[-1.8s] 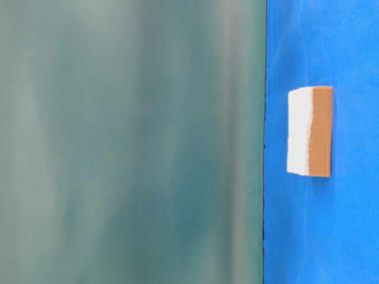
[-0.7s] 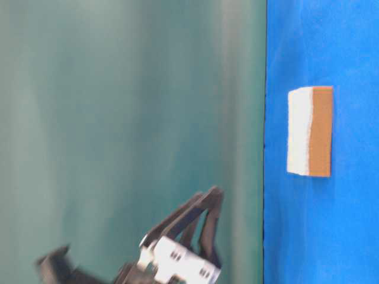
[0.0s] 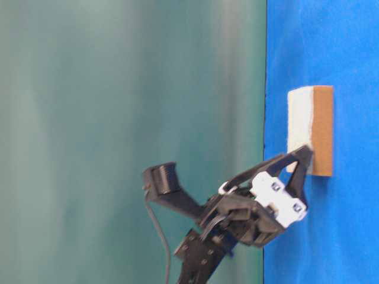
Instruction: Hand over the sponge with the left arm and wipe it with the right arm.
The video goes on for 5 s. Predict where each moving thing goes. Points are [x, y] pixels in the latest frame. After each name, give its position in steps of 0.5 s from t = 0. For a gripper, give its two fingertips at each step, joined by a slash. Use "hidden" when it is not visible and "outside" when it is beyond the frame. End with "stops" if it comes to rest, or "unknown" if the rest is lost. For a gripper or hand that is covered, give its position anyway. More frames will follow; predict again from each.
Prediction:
white and orange sponge: [310, 131] [310, 130] [282, 136] [255, 141] [242, 138] [244, 138] [246, 140] [250, 143] [256, 145] [277, 141] [325, 128]
left gripper: [310, 148]/[284, 154] [326, 139]/[299, 147] [295, 146]/[277, 151] [264, 154]/[256, 154] [256, 156]/[251, 152] [257, 156]/[252, 152] [259, 157]/[254, 153] [259, 157]/[254, 153] [258, 157]/[254, 154] [241, 169]/[239, 167] [196, 200]/[199, 202]
right gripper: outside outside outside outside outside [174, 80]/[182, 67] [222, 117]/[212, 116] [244, 129]/[232, 131] [256, 132]/[246, 133] [281, 128]/[273, 129] [329, 116]/[322, 117]

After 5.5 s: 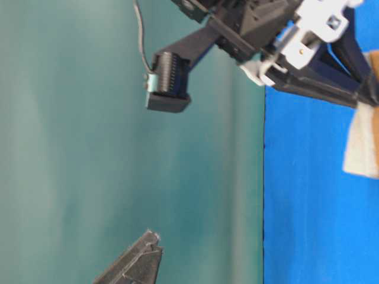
white and orange sponge: [373, 115] [372, 121] [341, 118] [348, 117] [372, 122] [364, 123] [341, 120] [360, 124] [378, 124] [366, 120] [358, 119]
right gripper: [377, 104]/[370, 104] [369, 110]/[363, 110] [337, 110]/[330, 109] [353, 106]/[346, 105] [378, 104]/[374, 103] [366, 104]/[363, 104] [343, 108]/[337, 108] [361, 105]/[358, 105] [378, 104]/[378, 104] [363, 108]/[358, 107] [352, 110]/[344, 110]

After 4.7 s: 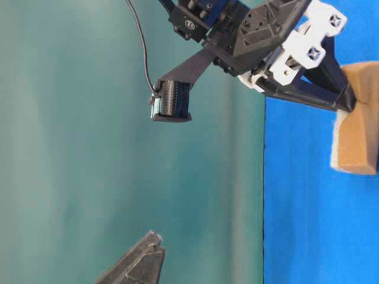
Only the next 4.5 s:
white and orange sponge: [357, 118] [358, 119] [354, 118] [350, 115] [367, 113] stops
left gripper: [152, 233]/[160, 237] [152, 233]/[160, 237] [152, 233]/[160, 237] [152, 233]/[160, 237] [152, 233]/[160, 237] [117, 260]/[126, 264] outside outside outside outside
right gripper: [352, 109]/[344, 109] [352, 111]/[345, 111] [345, 110]/[326, 111] [302, 99]/[277, 102] [233, 80]/[215, 85] [166, 40]/[157, 50] outside outside outside outside

